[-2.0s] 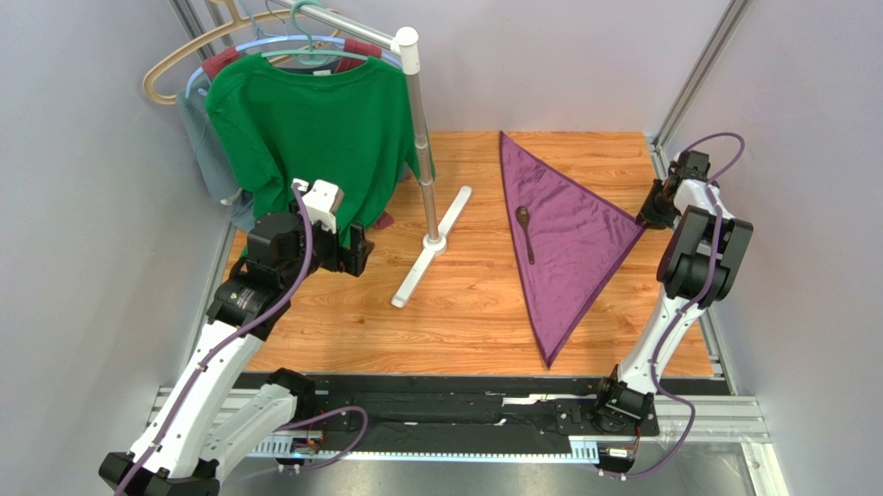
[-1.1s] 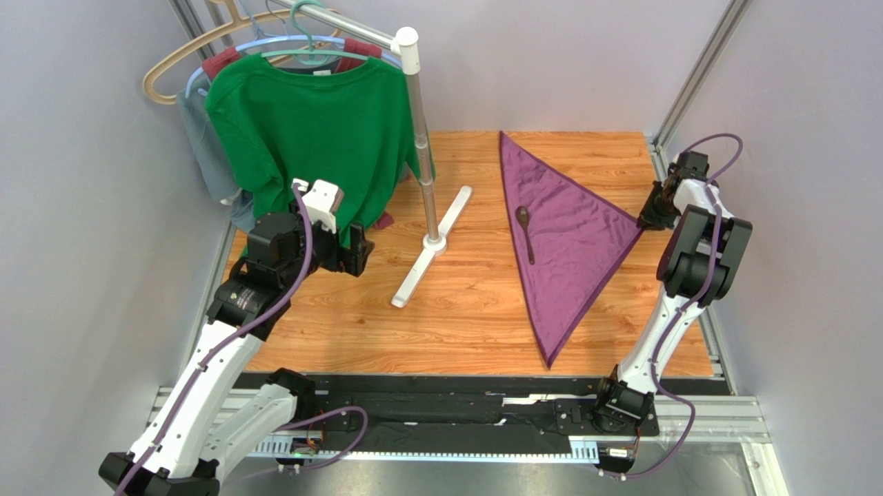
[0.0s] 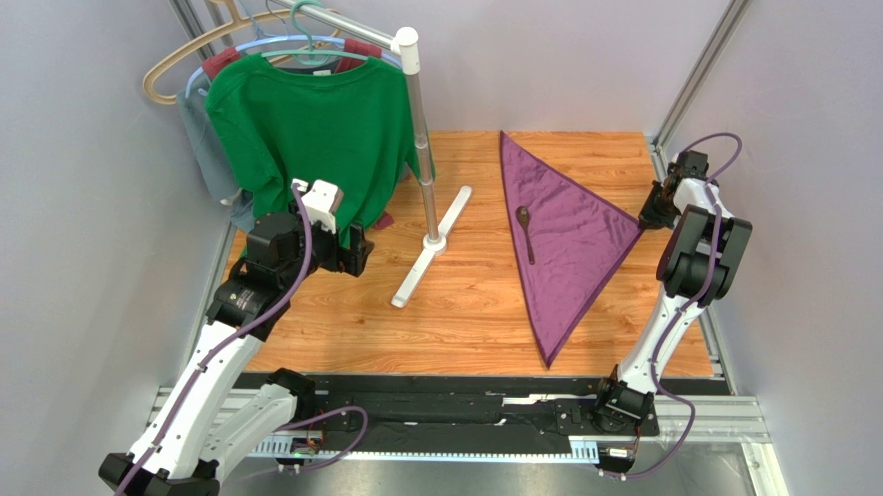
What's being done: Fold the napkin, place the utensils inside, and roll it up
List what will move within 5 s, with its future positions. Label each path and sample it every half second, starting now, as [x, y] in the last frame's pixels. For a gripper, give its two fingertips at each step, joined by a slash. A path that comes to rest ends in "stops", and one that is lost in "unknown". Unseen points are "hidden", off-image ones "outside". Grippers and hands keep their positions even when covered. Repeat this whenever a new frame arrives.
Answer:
robot's right gripper: [644, 227]/[644, 227] [644, 227]/[644, 227] [647, 227]/[647, 227] [649, 225]/[649, 225] [600, 210]/[615, 215] [515, 313]/[530, 313] [530, 336]/[546, 337] [532, 346]/[547, 347] [533, 353]/[548, 354] [523, 350]/[539, 350] [529, 358]/[545, 357]

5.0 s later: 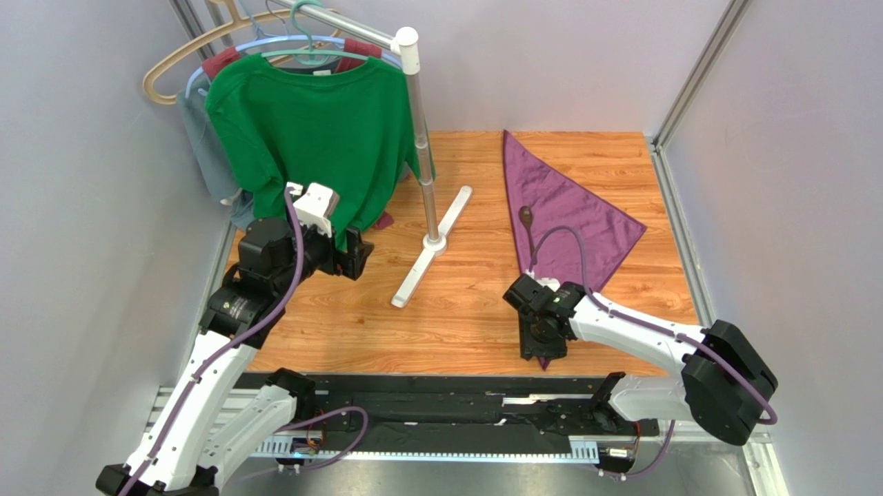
robot's right gripper: [529, 357]/[545, 357] [531, 361]/[545, 361] [533, 362]/[543, 363] [540, 367]/[546, 367] [545, 367]/[547, 367] [530, 347]/[546, 346] [529, 351]/[541, 350] [532, 361]/[543, 359] [534, 363]/[540, 363] [536, 363]/[536, 363] [538, 347]/[538, 347]

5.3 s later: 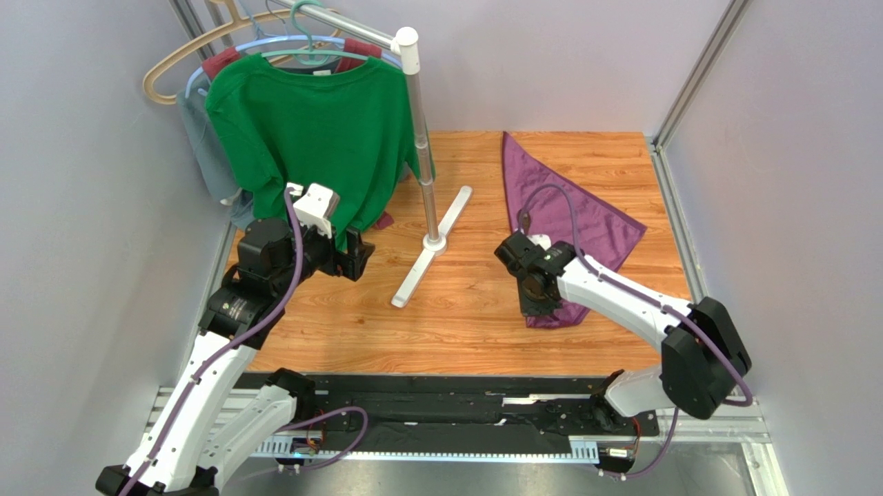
purple napkin: [567, 238] [565, 233] [563, 227] stops
robot's right gripper: [538, 313]/[538, 313] [531, 267]/[531, 267] [525, 230]/[525, 230] [528, 210]/[528, 210] [523, 206]/[523, 206] [515, 204]/[531, 198] [518, 203]/[536, 200] [498, 261]/[511, 258] [507, 266]/[521, 263] [512, 268]/[519, 267] [516, 268]/[518, 268]

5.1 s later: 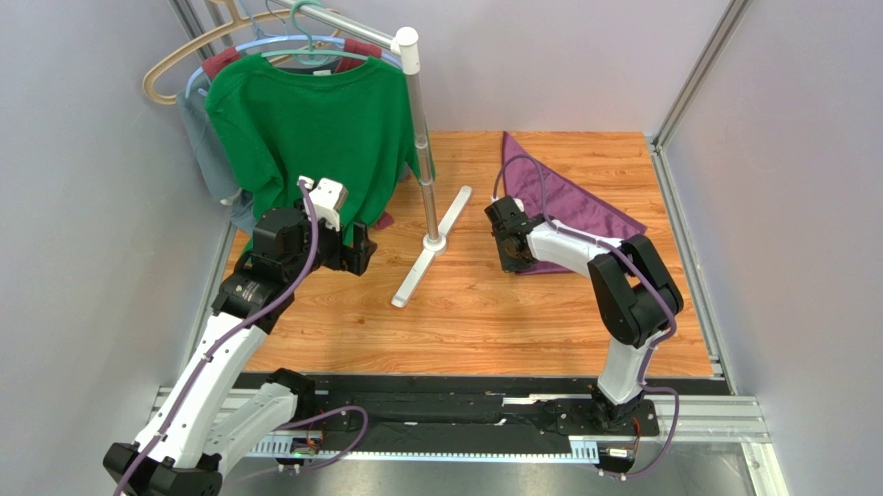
purple napkin: [561, 220] [560, 227] [559, 257] [561, 265] [562, 268] [563, 270] [564, 271] [574, 273] stops
robot's left gripper: [338, 230]/[375, 244] [346, 234]/[381, 246] [379, 241]/[409, 246] [445, 254]/[475, 263] [468, 239]/[498, 245] [471, 230]/[501, 235] [478, 225]/[507, 230] [478, 218]/[507, 222] [484, 208]/[507, 209] [483, 199]/[505, 195] [486, 194]/[509, 191]
robot's right gripper: [517, 268]/[517, 268] [523, 282]/[523, 282] [534, 328]/[534, 328] [539, 349]/[541, 349] [523, 302]/[542, 303] [579, 261]/[595, 272] [608, 266]/[622, 279] [627, 268]/[640, 281] [627, 265]/[639, 277] [627, 252]/[638, 263] [622, 251]/[632, 262]

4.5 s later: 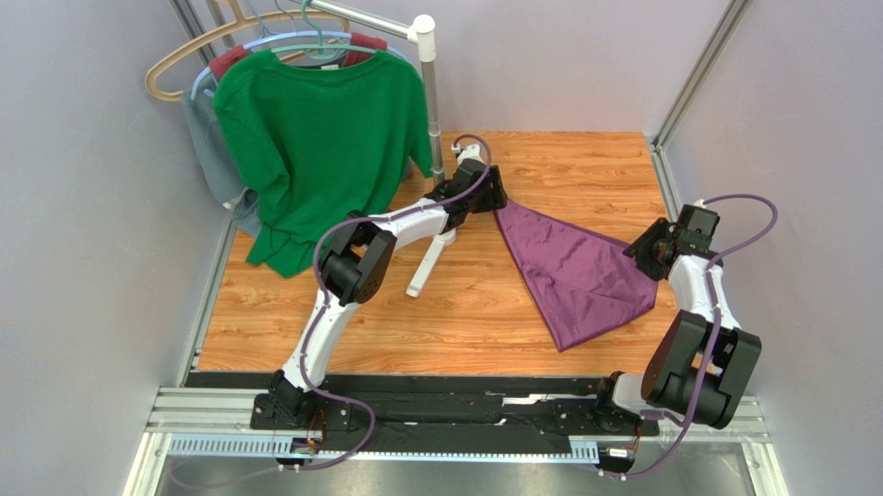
robot's left gripper: [483, 199]/[505, 195] [486, 194]/[509, 191] [493, 189]/[516, 186] [485, 200]/[503, 194] [483, 203]/[498, 194] [486, 202]/[493, 198] [488, 196]/[491, 195] [502, 194]/[502, 194] [525, 195]/[525, 195] [541, 232]/[541, 232] [549, 247]/[549, 247]
robot's right gripper: [627, 252]/[638, 263] [622, 251]/[632, 262] [620, 251]/[630, 262] [618, 251]/[628, 261] [613, 254]/[622, 264] [611, 254]/[619, 264] [606, 254]/[614, 263] [602, 255]/[611, 264] [600, 254]/[609, 263] [602, 249]/[610, 258] [602, 247]/[610, 255]

